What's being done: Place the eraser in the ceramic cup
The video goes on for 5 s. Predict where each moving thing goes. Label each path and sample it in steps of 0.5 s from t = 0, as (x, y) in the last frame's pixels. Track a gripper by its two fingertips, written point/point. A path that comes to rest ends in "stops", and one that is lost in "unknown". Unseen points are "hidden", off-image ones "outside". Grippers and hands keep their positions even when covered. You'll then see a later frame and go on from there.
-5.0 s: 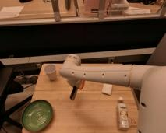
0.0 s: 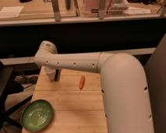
black eraser: (58, 74) (58, 74) (58, 74) (59, 74) (59, 74) (60, 74) (60, 73) (59, 71) (57, 69) (56, 67) (54, 64)
robot's right gripper: (61, 69)/(60, 69) (61, 69)/(60, 69) (62, 69)/(60, 69) (62, 68)/(61, 68) (62, 68)/(61, 68) (63, 68)/(62, 68) (63, 67)/(62, 67) (61, 64)/(60, 63) (59, 60)/(58, 59) (56, 59)/(55, 58) (57, 60)/(56, 60)

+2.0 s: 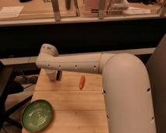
black eraser: (59, 74) (60, 74) (60, 73) (59, 71) (57, 69) (56, 67) (54, 64) (54, 65) stops
robot's right gripper: (62, 68)/(61, 68) (63, 68)/(62, 68) (63, 67)/(62, 67) (61, 64)/(60, 63) (59, 60)/(58, 59) (56, 59)/(55, 58) (57, 60)/(56, 60) stops

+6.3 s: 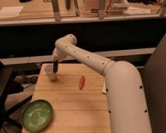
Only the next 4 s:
black eraser: (56, 66) (56, 66) (56, 66) (56, 65) (53, 63) (50, 62) (48, 65) (48, 66) (49, 67)
robot's right gripper: (57, 61)/(56, 61) (58, 61)/(57, 61) (58, 61)/(57, 61) (57, 59)/(56, 59) (53, 56)/(52, 57) (48, 57)/(47, 57) (50, 58)/(43, 61) (53, 57)/(39, 63) (54, 57)/(40, 63)

